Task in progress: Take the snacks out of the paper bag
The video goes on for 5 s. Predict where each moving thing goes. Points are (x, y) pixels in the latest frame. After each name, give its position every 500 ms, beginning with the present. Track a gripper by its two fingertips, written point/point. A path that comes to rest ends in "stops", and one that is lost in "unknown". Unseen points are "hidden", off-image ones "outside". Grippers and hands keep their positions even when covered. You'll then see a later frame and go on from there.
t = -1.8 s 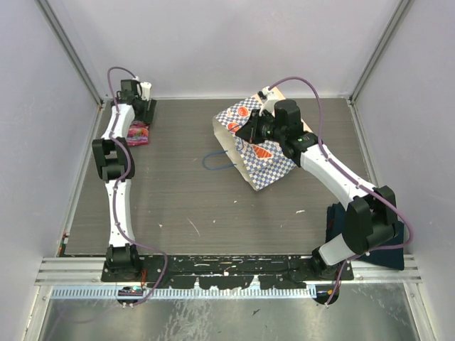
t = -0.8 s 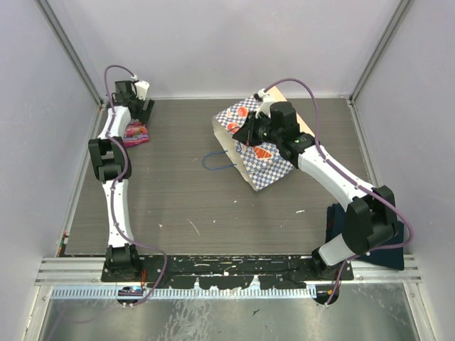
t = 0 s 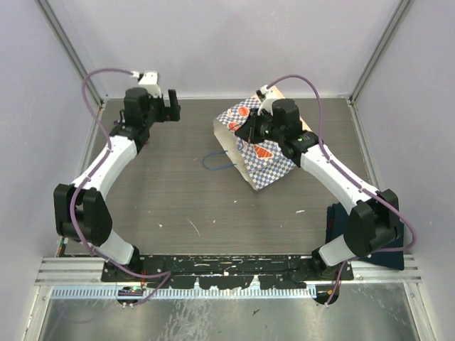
green and yellow candy packet: hidden (259, 156) (260, 157) (261, 158) (261, 160) (254, 162) (213, 161) (155, 162) (153, 167) (162, 176) (176, 181)
robot's left gripper: (156, 107)/(180, 107) (193, 151)/(211, 143) (232, 161)/(244, 149) (248, 159)/(256, 149) (253, 166)/(257, 158) (247, 165)/(247, 165) (202, 144)/(203, 143) (148, 145)/(149, 145) (148, 150)/(149, 150) (181, 167)/(181, 167) (166, 152)/(188, 164)
robot's right gripper: (235, 133)/(236, 133) (241, 119)/(242, 119) (246, 116)/(246, 115) (246, 118)/(247, 118) (246, 120)/(247, 120) (246, 121)/(247, 121) (246, 120)/(246, 120) (237, 122)/(238, 121) stops

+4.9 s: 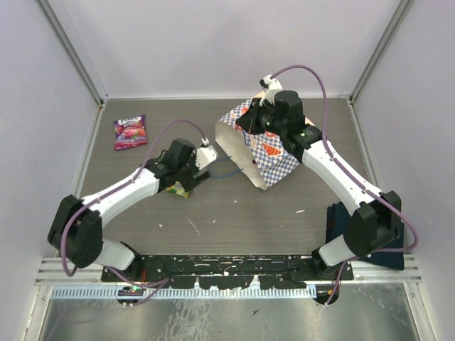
green and yellow candy packet: (176, 182) (177, 180) (178, 174) (181, 162) (184, 156) (183, 149) (172, 134) (170, 129) stops
robot's left gripper: (178, 160)/(193, 180) (157, 174)/(177, 165) (166, 181)/(178, 173) (175, 152)/(193, 153) (171, 143)/(192, 148) (180, 151)/(201, 151) (165, 134)/(185, 138) (166, 131)/(183, 138) (168, 129)/(186, 134) (245, 153)/(259, 158) (247, 152)/(260, 152)
robot's right gripper: (236, 122)/(237, 122) (236, 123)/(237, 123) (237, 125)/(237, 125) (237, 125)/(238, 125) (237, 126)/(237, 126) (237, 127)/(237, 127) (237, 127)/(238, 127) (237, 126)/(238, 126) (238, 125)/(238, 125) (244, 115)/(245, 115) (247, 122)/(248, 122)

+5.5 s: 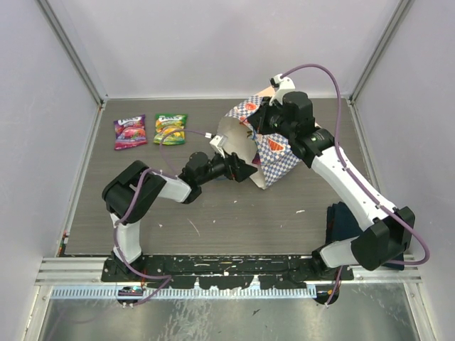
purple candy packet: (264, 155) (264, 156) (264, 157) (263, 158) (248, 163) (188, 176) (154, 178) (165, 182) (177, 190) (178, 189) (171, 182)
robot's left gripper: (245, 162)/(256, 168) (241, 155)/(255, 158) (246, 162)/(256, 165) (255, 161)/(261, 162) (245, 167)/(245, 167) (183, 155)/(183, 155) (139, 162)/(139, 162) (188, 181)/(188, 181) (175, 170)/(197, 183) (159, 196)/(175, 178) (155, 199)/(168, 180)
robot's right gripper: (249, 119)/(250, 119) (251, 118)/(251, 118) (252, 118)/(253, 118) (253, 119)/(254, 119) (260, 117)/(260, 117) (258, 116)/(259, 116) (251, 117)/(252, 117) stops

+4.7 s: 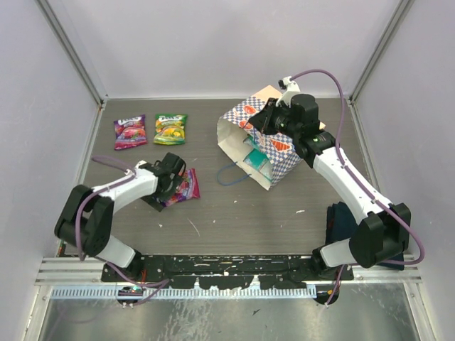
purple candy packet: (178, 188) (168, 179) (169, 180) (171, 180) (169, 182) (158, 189) (156, 188) (151, 181) (150, 181) (146, 181) (135, 178)
robot's left gripper: (161, 205)/(175, 186) (146, 187)/(166, 174) (151, 167)/(174, 166) (166, 178)/(187, 167) (164, 185)/(184, 172) (141, 194)/(164, 185) (132, 193)/(155, 185) (125, 182)/(148, 177) (144, 171)/(168, 167) (140, 180)/(163, 177) (130, 177)/(153, 174)

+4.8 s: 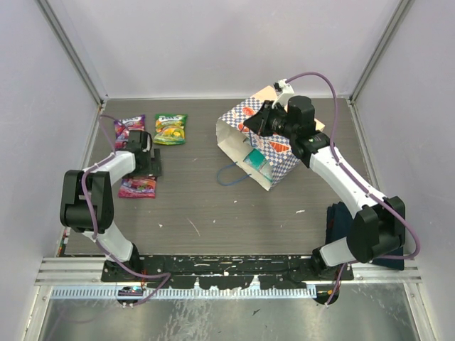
purple candy packet: (139, 178) (127, 178) stops
teal candy packet: (262, 163) (262, 163) (262, 163) (262, 163) (262, 163) (263, 163) (263, 163) (264, 163) (257, 169) (252, 173) (252, 173)
robot's left gripper: (133, 177)/(156, 175) (122, 177)/(145, 174) (120, 177)/(144, 174) (143, 146)/(167, 141) (215, 160)/(234, 156) (243, 150)/(258, 147) (240, 156)/(249, 155) (249, 156)/(250, 156) (239, 148)/(240, 148) (183, 137)/(183, 137) (201, 157)/(215, 161)
robot's right gripper: (245, 122)/(246, 122) (244, 123)/(245, 123) (244, 123)/(245, 123) (244, 123)/(245, 123) (247, 121)/(247, 121) (250, 118)/(251, 118) (251, 118)/(252, 118) (251, 118)/(252, 118) (267, 115)/(267, 115) stops

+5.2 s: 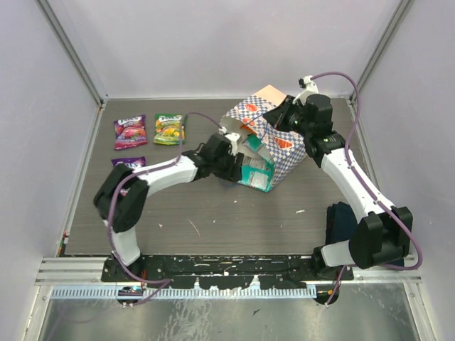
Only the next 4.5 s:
teal candy packet: (252, 173) (254, 173) (254, 173) (253, 173) (252, 173) (220, 164) (193, 164) (190, 178) (195, 189) (196, 190)
teal candy packet: (260, 148) (260, 148) (260, 148) (260, 149) (260, 150) (257, 154) stops
robot's left gripper: (229, 173)/(240, 177) (233, 171)/(242, 172) (226, 168)/(236, 169) (227, 168)/(234, 169) (233, 172)/(233, 172) (213, 155)/(213, 155) (175, 149)/(175, 149) (207, 186)/(208, 186) (196, 184)/(216, 201) (178, 199)/(201, 195)

